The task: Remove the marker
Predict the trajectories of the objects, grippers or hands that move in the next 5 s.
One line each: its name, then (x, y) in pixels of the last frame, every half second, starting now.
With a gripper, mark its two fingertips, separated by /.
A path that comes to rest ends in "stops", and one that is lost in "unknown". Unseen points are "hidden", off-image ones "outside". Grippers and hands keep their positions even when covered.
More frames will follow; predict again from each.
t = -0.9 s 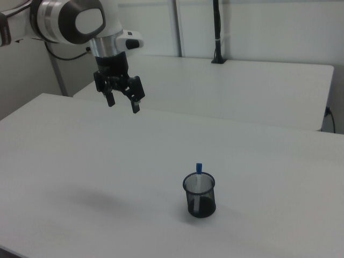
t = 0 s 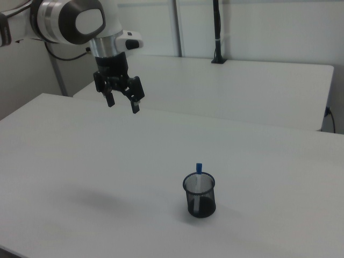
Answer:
blue and white marker: (198, 189) (198, 189) (198, 189) (198, 189) (198, 189) (198, 189) (198, 188) (198, 188) (197, 187) (182, 173) (159, 151)
gripper: (136, 112)/(114, 106) (136, 112)/(113, 106) (136, 112)/(113, 106) (137, 112)/(114, 107) (161, 117)/(133, 118) (198, 146)/(169, 147) (208, 167)/(187, 165) (207, 168)/(191, 166) (203, 167)/(198, 166) (207, 151)/(202, 150) (180, 124)/(175, 123)

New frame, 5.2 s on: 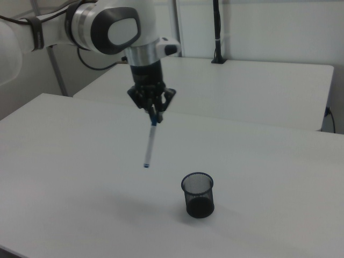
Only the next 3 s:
blue and white marker: (150, 142) (143, 156) (135, 170) (132, 178) stops
gripper: (161, 121)/(156, 121) (137, 145)/(132, 144) (141, 162)/(137, 161) (147, 167)/(142, 165) (153, 155)/(134, 150) (135, 115)/(113, 111) (119, 102)/(97, 96)

